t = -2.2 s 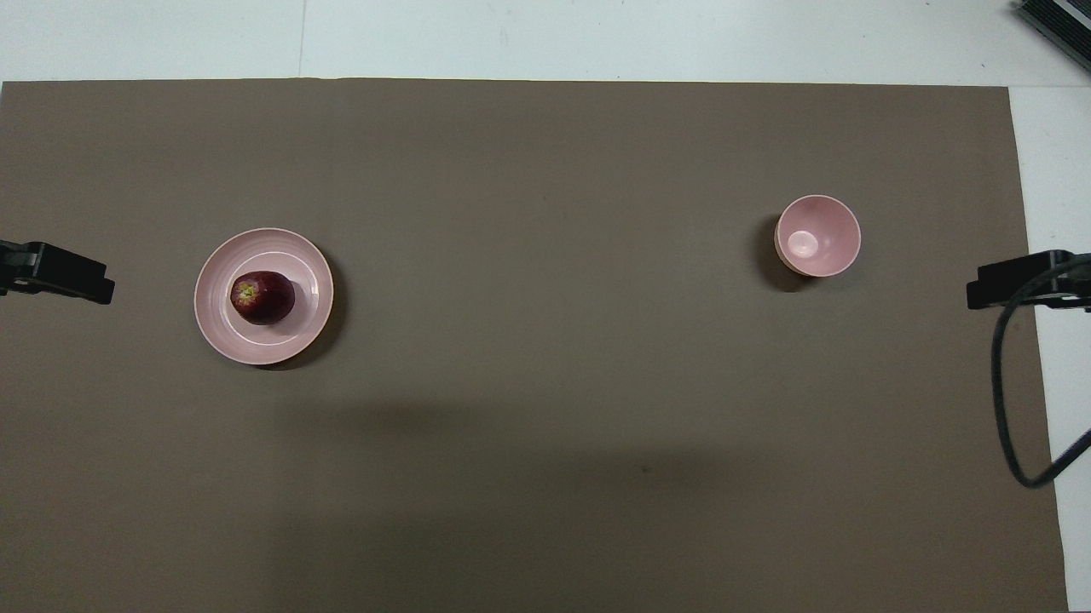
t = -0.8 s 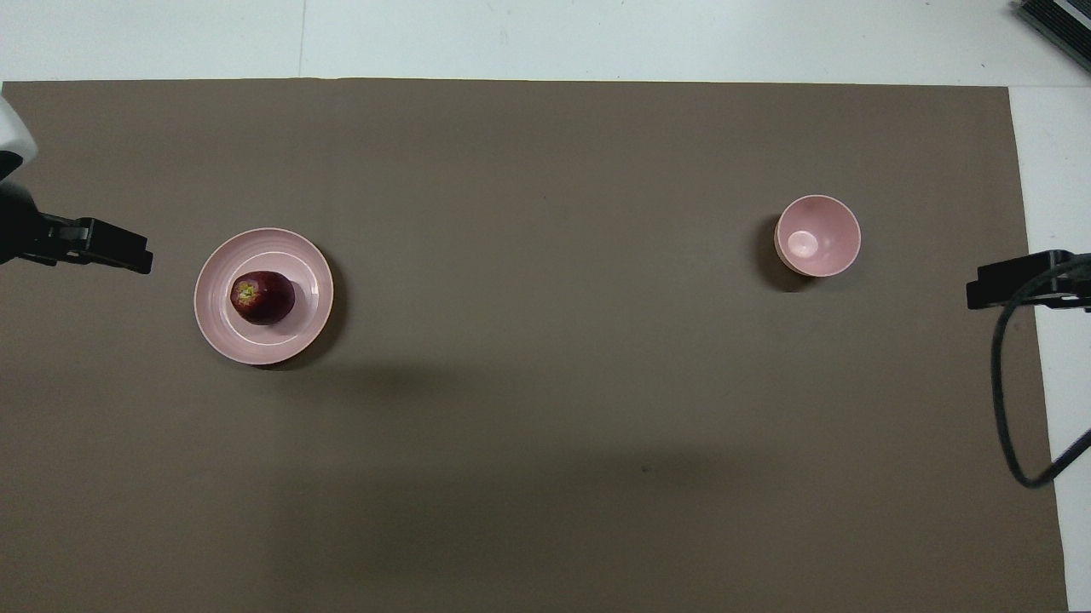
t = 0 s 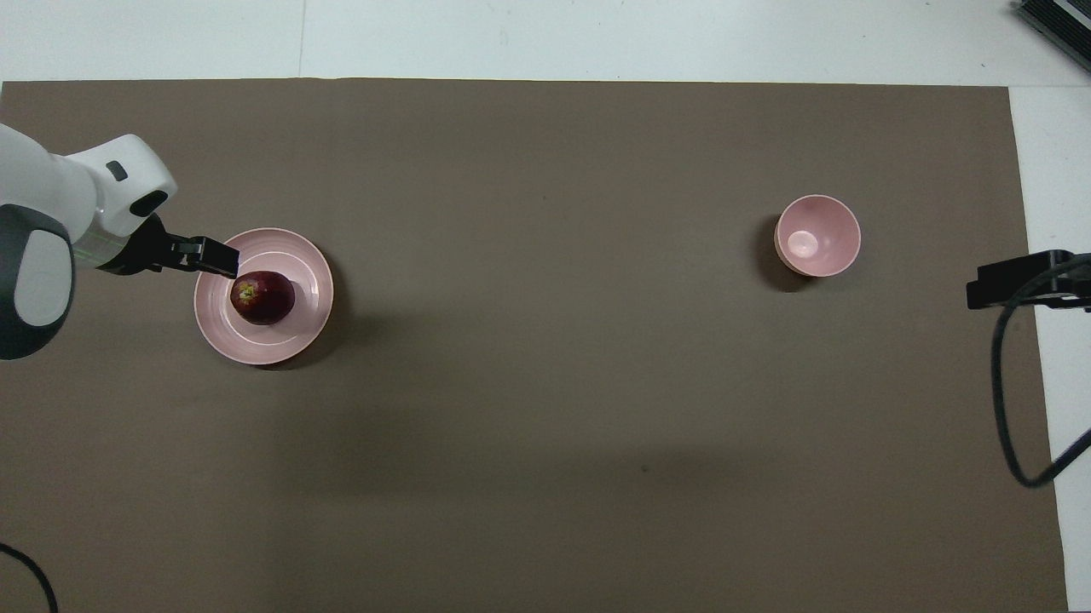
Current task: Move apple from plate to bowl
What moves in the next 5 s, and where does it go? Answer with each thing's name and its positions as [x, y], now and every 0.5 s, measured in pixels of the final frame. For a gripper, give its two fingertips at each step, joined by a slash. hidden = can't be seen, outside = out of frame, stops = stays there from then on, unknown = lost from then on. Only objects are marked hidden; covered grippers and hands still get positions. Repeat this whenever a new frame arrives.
red apple: [261, 296] [261, 296] [261, 296] [261, 296] [258, 293] [254, 274] [293, 263] [354, 277] [423, 303] [502, 326] [562, 336]
robot's left gripper: [228, 268]/[157, 262] [271, 280]/[208, 274] [283, 293]/[223, 288] [287, 296]/[227, 291] [282, 295]/[234, 292] [278, 269]/[229, 269] [310, 249]/[266, 261] [375, 253]/[338, 281] [432, 277]/[400, 324] [514, 293]/[483, 353] [576, 301]/[545, 370]
robot's right gripper: [1084, 303]/[978, 298] [1084, 303]/[978, 298] [1084, 303]/[978, 298] [1084, 303]/[978, 298] [1084, 303]/[978, 298] [1084, 303]/[978, 298] [1089, 303]/[984, 298] [1081, 292]/[977, 286] [978, 284]/[888, 262] [860, 294]/[789, 261] [772, 319]/[715, 290]

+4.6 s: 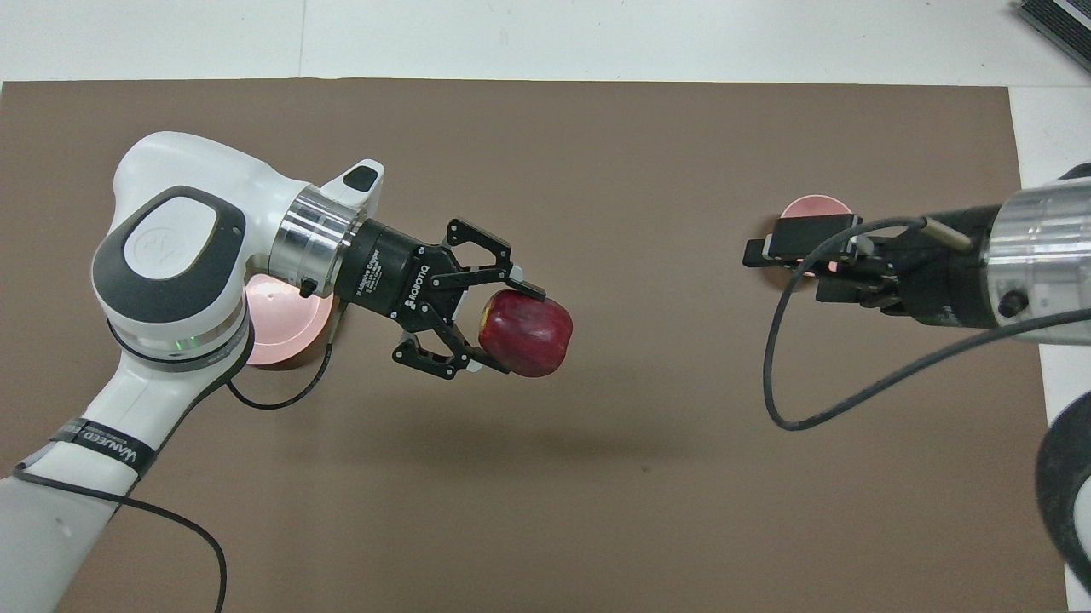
red apple: [525, 332] [576, 338] [620, 345] [651, 357] [683, 380] [711, 401] [714, 403] [716, 404] [726, 397] [774, 366] [852, 308]
robot's left gripper: [538, 298]/[507, 362] [594, 300]/[563, 371] [635, 305]/[605, 380] [663, 314]/[633, 392] [698, 340]/[664, 419] [732, 360]/[696, 438] [734, 361]/[698, 439] [739, 359]/[690, 452] [711, 348]/[649, 426] [604, 306]/[544, 363] [494, 266]/[429, 307]
robot's right gripper: [833, 288]/[768, 254] [765, 329]/[713, 302] [742, 351]/[701, 342] [732, 343]/[716, 340] [711, 351]/[706, 344] [706, 374]/[703, 366] [695, 399]/[693, 384] [696, 397]/[693, 383] [718, 386]/[714, 370] [782, 357]/[753, 337] [861, 318]/[811, 304]

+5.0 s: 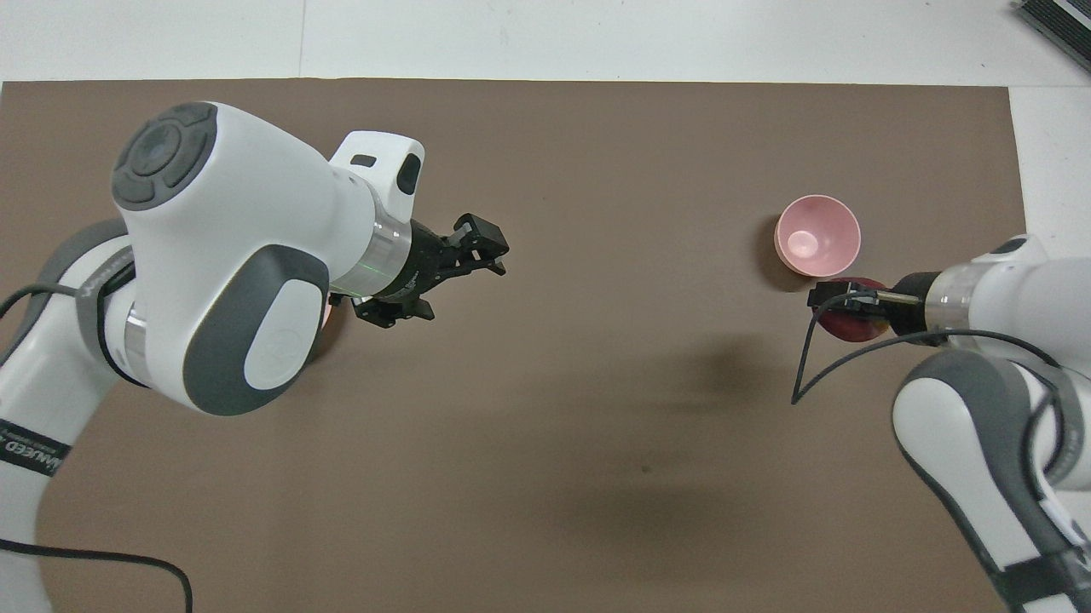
red apple: [852, 308] [859, 245] [842, 237] [833, 234] [826, 234] stops
robot's left gripper: [494, 266]/[429, 307] [387, 235]/[318, 251] [277, 230]/[208, 214] [215, 224]/[141, 216] [186, 207]/[107, 208] [163, 215]/[81, 218] [146, 240]/[58, 244] [116, 260]/[21, 265] [112, 272]/[16, 277] [105, 283]/[8, 288] [103, 283]/[6, 289]
robot's right gripper: [861, 318]/[811, 304] [883, 253]/[827, 251] [857, 235]/[805, 235] [862, 231]/[809, 232] [859, 234]/[806, 235] [864, 231]/[803, 232] [880, 209]/[815, 204] [948, 206]/[870, 187] [1037, 252]/[943, 227] [1081, 300]/[981, 277] outside/[989, 292]

